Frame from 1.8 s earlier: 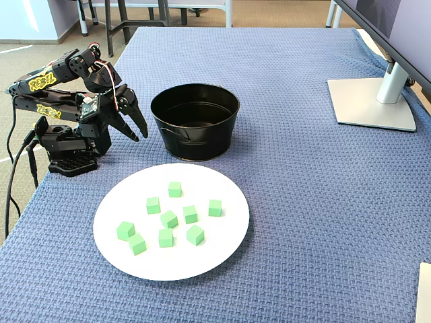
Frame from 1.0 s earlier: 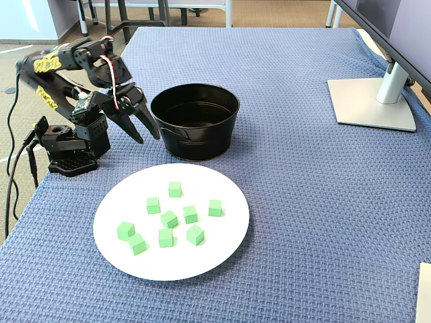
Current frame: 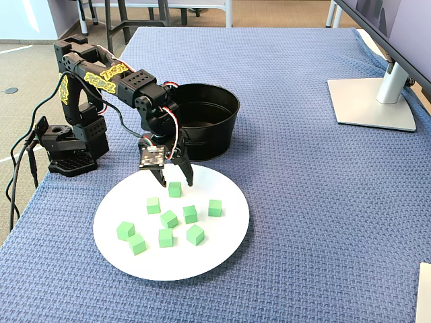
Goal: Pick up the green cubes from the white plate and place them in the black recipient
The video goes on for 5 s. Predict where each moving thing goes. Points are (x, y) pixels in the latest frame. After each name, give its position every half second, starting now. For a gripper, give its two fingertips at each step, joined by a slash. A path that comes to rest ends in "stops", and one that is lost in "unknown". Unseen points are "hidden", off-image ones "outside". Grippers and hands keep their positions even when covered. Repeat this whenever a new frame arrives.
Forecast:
green cube: (175, 189) (175, 189) (166, 191) (175, 123) hidden (197, 132) stops
green cube: (153, 205) (153, 205) (153, 205) (153, 205) (153, 205) (153, 205) (153, 205) (153, 205) (151, 206) (153, 196) (171, 145)
gripper: (168, 189)/(182, 189) (164, 190)/(178, 190) (163, 193)/(166, 193) (168, 133)/(171, 132) (192, 108)/(194, 107) (186, 99)/(209, 93) (151, 190)/(177, 186) (143, 214)/(166, 210) (144, 208)/(165, 205) (145, 207)/(148, 207) (168, 142)/(170, 142)

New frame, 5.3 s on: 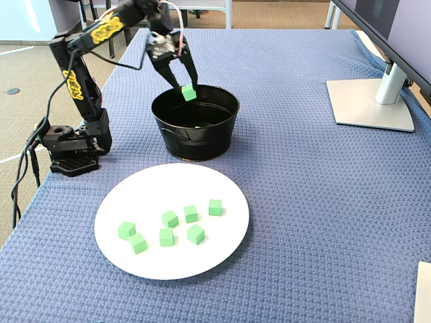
green cube: (126, 231) (126, 231) (126, 231) (126, 231) (126, 231) (126, 231) (125, 231) (145, 191) (178, 123) (195, 105) hidden
gripper: (185, 93)/(187, 92) (189, 94)/(217, 82) (160, 147)/(191, 138) (126, 189)/(134, 196) (120, 204)/(128, 213) (117, 224)/(135, 226) (120, 234)/(138, 234) (122, 229)/(125, 229) (172, 130)/(174, 129) (193, 108)/(196, 107) (189, 112)/(215, 103)

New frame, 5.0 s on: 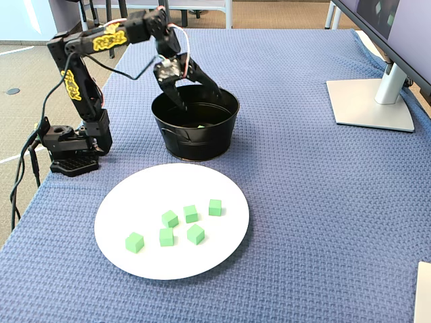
green cube: (133, 244) (133, 244) (133, 244) (133, 244) (134, 243) (135, 223) (156, 154) (184, 96) hidden hidden hidden
gripper: (189, 112)/(215, 103) (151, 167)/(171, 165) (120, 221)/(134, 230) (122, 239)/(135, 249) (129, 245)/(145, 251) (130, 243)/(132, 244) (159, 148)/(161, 148) (188, 103)/(190, 102) (186, 111)/(213, 100) (165, 178)/(194, 174) (141, 218)/(164, 222)

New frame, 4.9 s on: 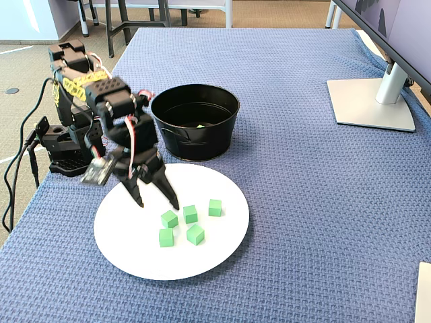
green cube: (166, 238) (166, 238) (166, 238) (166, 238) (166, 238) (166, 238) (166, 238) (166, 238) (168, 191) (170, 145) (188, 105)
gripper: (144, 210)/(169, 214) (138, 233)/(161, 238) (162, 223)/(186, 225) (157, 230)/(179, 233) (155, 232)/(176, 234) (153, 235)/(174, 236) (155, 238)/(172, 238) (155, 240)/(169, 240) (154, 239)/(157, 239) (164, 153)/(167, 153) (186, 108)/(188, 107)

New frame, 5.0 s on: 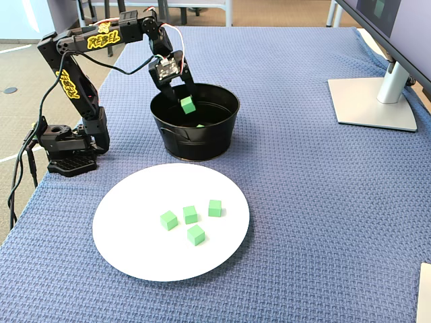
green cube: (215, 208) (215, 208) (215, 208) (215, 208) (215, 208) (215, 208) (215, 208) (215, 208) (215, 208) (215, 208) (212, 198)
gripper: (186, 108)/(188, 107) (192, 120)/(210, 114) (195, 130)/(206, 128) (189, 185)/(193, 189) (203, 178)/(200, 192) (211, 185)/(209, 201) (212, 198)/(211, 214) (213, 203)/(213, 218) (217, 205)/(218, 217) (213, 207)/(213, 213) (212, 206)/(212, 208)

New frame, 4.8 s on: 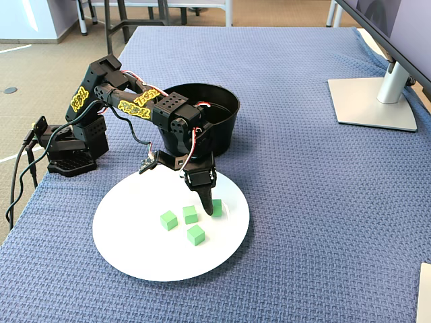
green cube: (215, 208) (207, 182) (201, 108) (199, 106) (200, 118) (201, 128) stops
gripper: (212, 207)/(212, 208) (205, 186)/(205, 187) (196, 110)/(197, 111) (194, 108)/(196, 108) (200, 105)/(215, 108) (195, 138)/(205, 141) (161, 194)/(179, 190) (158, 197)/(176, 186) (144, 216)/(162, 204) (146, 231)/(161, 220) (151, 230)/(165, 220)

